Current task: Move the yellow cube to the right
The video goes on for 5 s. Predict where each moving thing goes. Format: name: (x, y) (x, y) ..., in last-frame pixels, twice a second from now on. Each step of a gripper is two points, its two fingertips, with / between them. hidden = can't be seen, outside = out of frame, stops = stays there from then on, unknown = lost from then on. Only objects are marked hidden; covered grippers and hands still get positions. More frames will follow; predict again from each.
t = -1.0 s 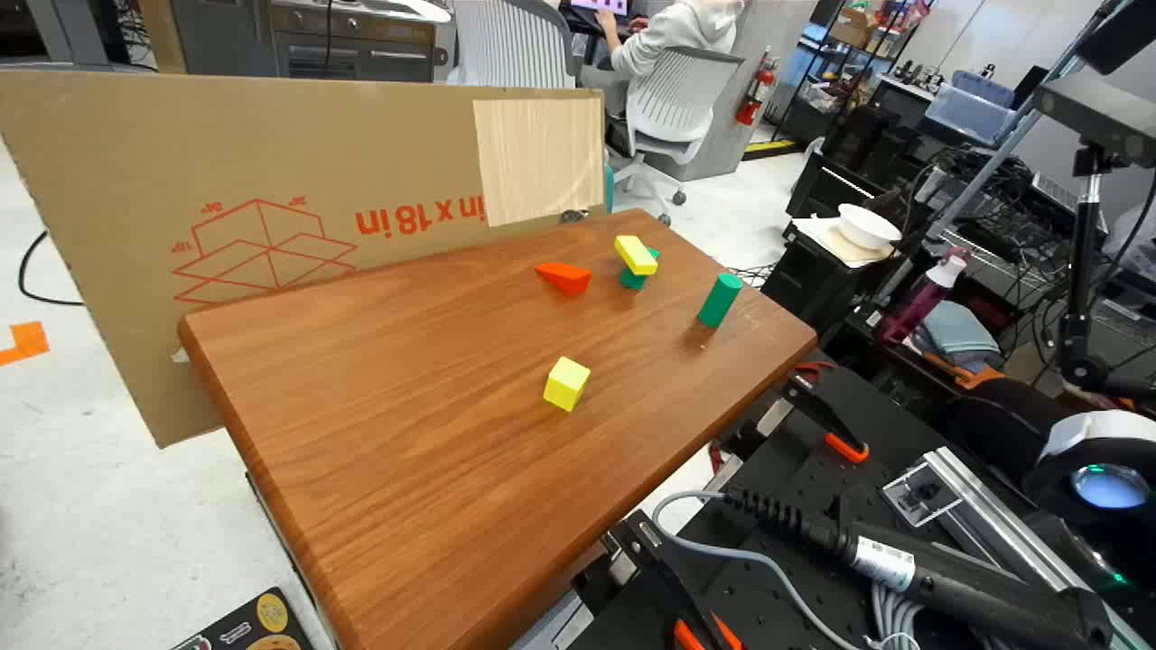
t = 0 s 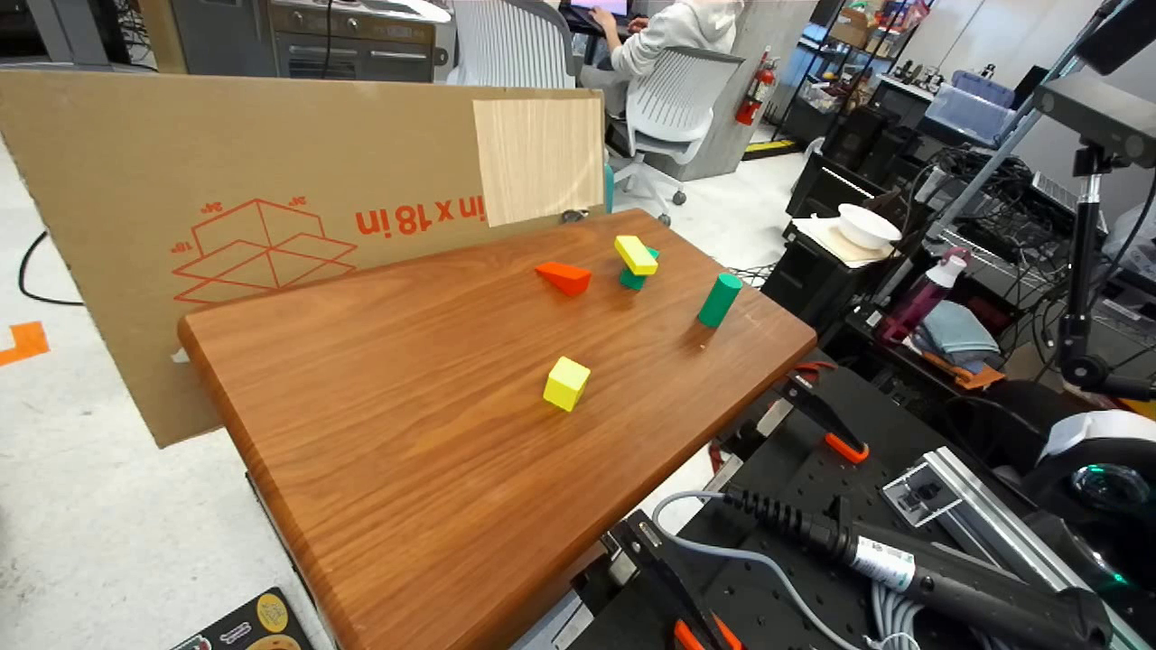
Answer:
gripper: (1089, 61)/outside (1089, 61)/outside (1089, 61)/outside (1004, 118)/(991, 78) (830, 227)/(805, 243) (695, 277)/(671, 321) (632, 316)/(618, 375) (594, 320)/(579, 381) (586, 348)/(570, 412) (575, 361)/(556, 414) (562, 361)/(551, 381)

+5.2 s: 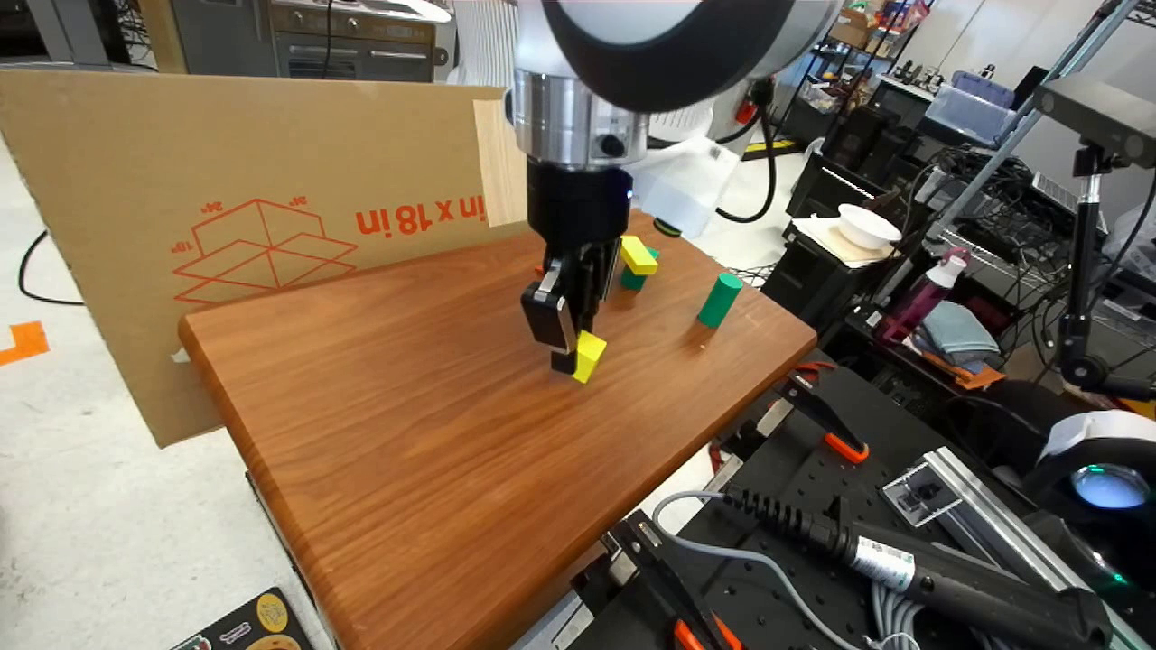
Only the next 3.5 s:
yellow cube: (583, 356) (633, 352) (682, 348) (725, 345) (690, 344) (674, 345) stops
gripper: (575, 350)/(562, 368) (664, 316)/(650, 329) (735, 334)/(720, 343) (725, 345)/(708, 354) (686, 347)/(669, 356) (676, 336)/(640, 357) (717, 274)/(667, 299) unknown

